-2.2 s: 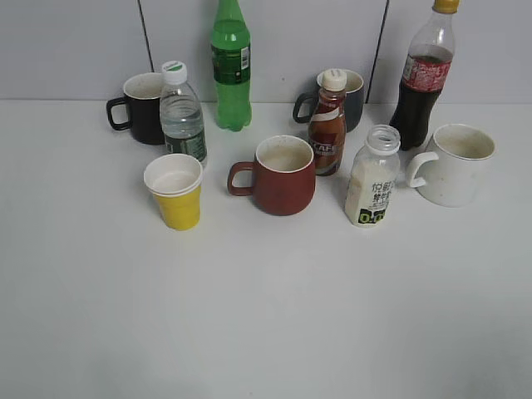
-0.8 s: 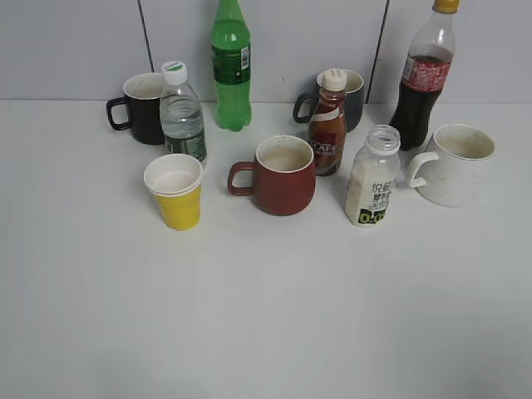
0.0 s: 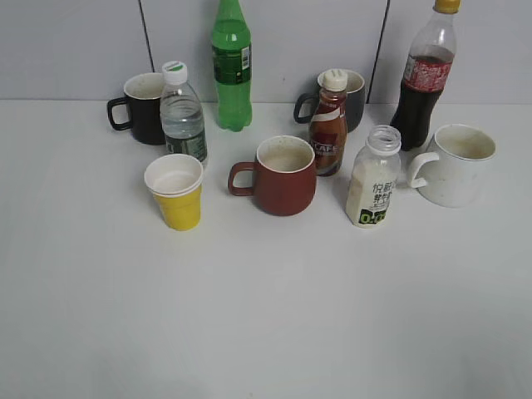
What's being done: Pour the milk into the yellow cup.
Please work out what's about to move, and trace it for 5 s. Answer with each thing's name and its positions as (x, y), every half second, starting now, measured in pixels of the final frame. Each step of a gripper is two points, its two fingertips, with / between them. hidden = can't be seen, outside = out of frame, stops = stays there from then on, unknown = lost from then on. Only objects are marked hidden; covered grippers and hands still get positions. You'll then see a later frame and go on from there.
yellow paper cup: (175, 191) (175, 191) (175, 191) (175, 191) (175, 191) (177, 190) (181, 188) (182, 182) (179, 170) (177, 157) (180, 157)
open milk bottle: (372, 177) (372, 177) (372, 177) (372, 177) (372, 177) (372, 177) (372, 177) (371, 176) (371, 174) (377, 172) (378, 163)
robot's left gripper: outside outside outside/(5, 80) (70, 180)/(106, 188) (119, 182)/(157, 199) (159, 190)/(190, 215) (180, 184)/(208, 206) (189, 186)/(209, 201) (189, 165)/(207, 178) (187, 160)/(205, 174) (193, 165)/(210, 180)
robot's right gripper: outside outside (476, 116)/(528, 103) (387, 165)/(428, 153) (365, 189)/(402, 176) (363, 199)/(400, 186) (362, 199)/(401, 185) (357, 190)/(396, 177) (354, 193)/(391, 181) (363, 189)/(399, 178) (351, 189)/(379, 179)

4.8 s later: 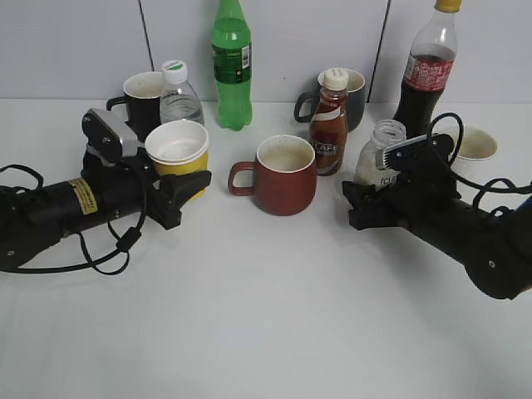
yellow paper cup: (179, 160) (184, 151) (198, 151) (239, 176) (258, 187) (257, 187) (258, 190) (258, 190) (260, 195) stops
open milk bottle: (378, 171) (378, 146) (368, 125) (329, 118) (308, 115) (304, 114) (302, 112) stops
robot's left gripper: (190, 162)/(207, 177) (195, 160)/(211, 177) (214, 156)/(227, 174) (265, 189)/(274, 214) (271, 197)/(281, 222) (269, 191)/(281, 215) (270, 196)/(281, 221) (271, 196)/(282, 221) (274, 200)/(283, 227) stops
robot's right gripper: (349, 189)/(383, 177) (353, 190)/(379, 180) (338, 138)/(366, 121) (303, 136)/(321, 104) (308, 136)/(315, 98) (306, 125)/(308, 85) (306, 120)/(306, 81) (305, 112)/(302, 73) (304, 106)/(300, 68) stops

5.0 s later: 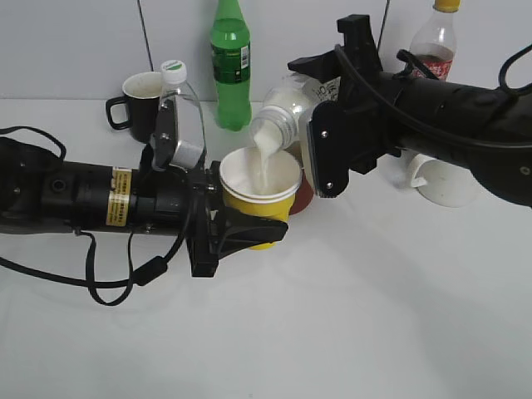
yellow paper cup: (260, 196) (260, 193) (255, 185) (226, 173) (179, 165) (175, 179) (174, 192) stops
open milk bottle: (299, 109) (301, 104) (306, 95) (323, 85) (355, 91) (370, 135) (374, 149) (374, 148) (371, 159) (366, 175) (366, 177)
robot's left gripper: (274, 202)/(283, 229) (274, 202)/(283, 229) (272, 190)/(284, 214) (246, 173)/(258, 195) (188, 168)/(202, 183) (182, 180)/(198, 195) (182, 199)/(197, 212) (179, 195)/(203, 214) (171, 204)/(197, 224) (154, 207)/(182, 224) (137, 208)/(166, 227)
robot's right gripper: (304, 105)/(299, 66) (304, 103)/(299, 65) (307, 100)/(309, 60) (313, 91)/(335, 57) (350, 123)/(380, 111) (349, 171)/(375, 160) (346, 173)/(372, 162) (346, 172)/(372, 161) (341, 191)/(365, 180) (337, 195)/(367, 182) (347, 200)/(382, 186)

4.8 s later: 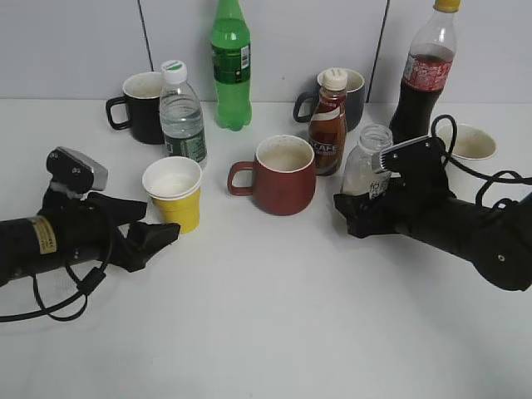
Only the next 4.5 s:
robot's left gripper: (146, 212)/(174, 229) (117, 197)/(149, 218) (69, 185)/(112, 196) outside/(2, 210) outside outside stops
robot's right gripper: (341, 202)/(375, 189) (358, 204)/(393, 192) (388, 193)/(431, 178) (432, 230)/(478, 210) outside outside outside outside outside outside

